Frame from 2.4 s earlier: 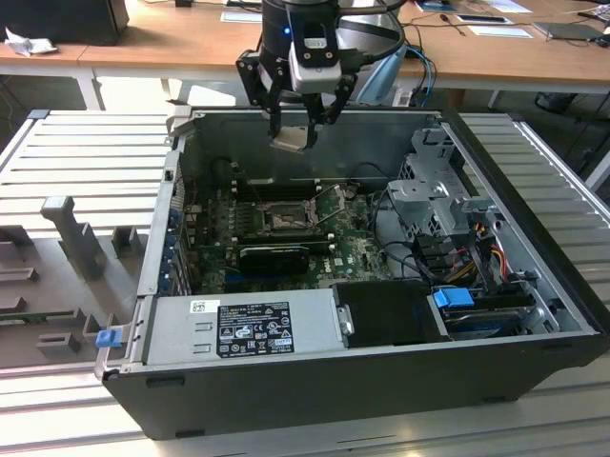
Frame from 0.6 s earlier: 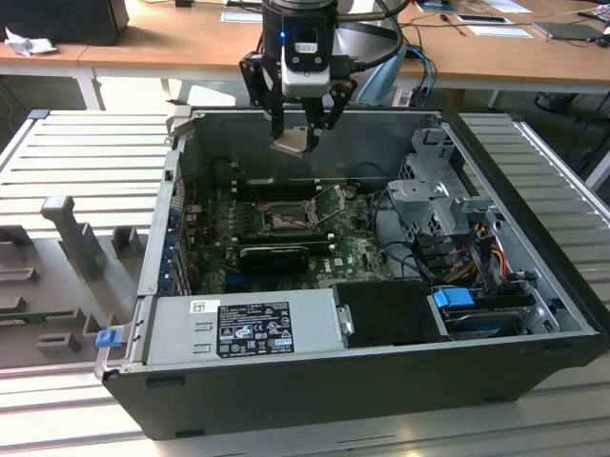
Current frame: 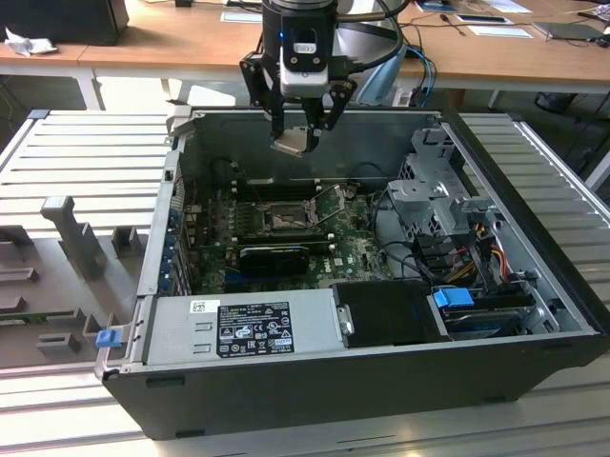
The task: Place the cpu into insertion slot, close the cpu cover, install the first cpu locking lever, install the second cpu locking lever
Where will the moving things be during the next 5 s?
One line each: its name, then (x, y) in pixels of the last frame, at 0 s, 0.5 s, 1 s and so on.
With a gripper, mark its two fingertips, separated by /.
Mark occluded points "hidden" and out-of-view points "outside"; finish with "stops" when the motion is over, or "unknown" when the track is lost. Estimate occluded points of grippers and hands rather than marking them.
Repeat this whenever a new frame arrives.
gripper: (309, 149)/(281, 139) (310, 150)/(281, 139) (310, 151)/(282, 140) (309, 154)/(281, 142) (309, 155)/(282, 143) (310, 157)/(285, 143) (309, 158)/(286, 144) (309, 160)/(288, 144) (309, 161)/(289, 145) stops

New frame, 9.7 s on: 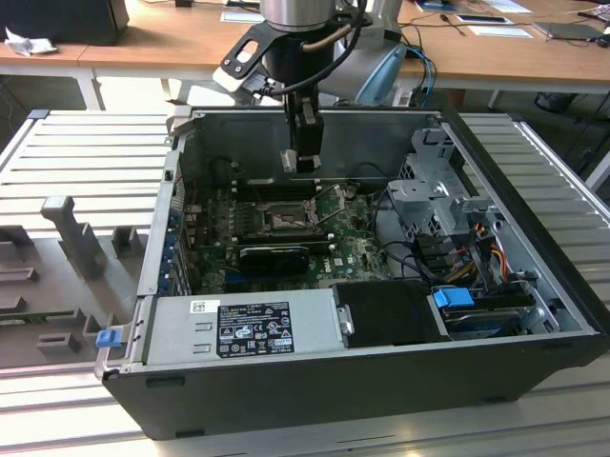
square silver CPU: (300, 161) (300, 164) (300, 166) (300, 169) (300, 171) (300, 173) (300, 175) (300, 177) (300, 179) (300, 181) (299, 184)
gripper: (304, 172)/(299, 153) (304, 173)/(300, 153) (303, 175)/(300, 155) (303, 178)/(300, 159) (303, 182)/(300, 162) (302, 185)/(300, 165) (302, 187)/(300, 167) (301, 190)/(300, 170) (301, 191)/(300, 171) stops

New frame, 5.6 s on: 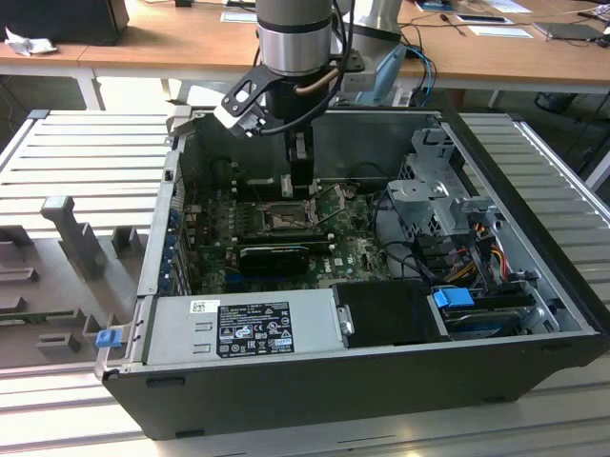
square silver CPU: (299, 187) (299, 188) (299, 190) (299, 192) (298, 194) (298, 196) (298, 198) (297, 201) (296, 203) (294, 205) (292, 207)
gripper: (301, 198)/(299, 178) (301, 199)/(299, 179) (300, 201)/(298, 181) (300, 203)/(298, 183) (300, 206)/(298, 186) (300, 208)/(298, 188) (299, 212)/(297, 192) (299, 213)/(296, 193) (298, 217)/(295, 197) (296, 219)/(293, 199) (293, 219)/(290, 199)

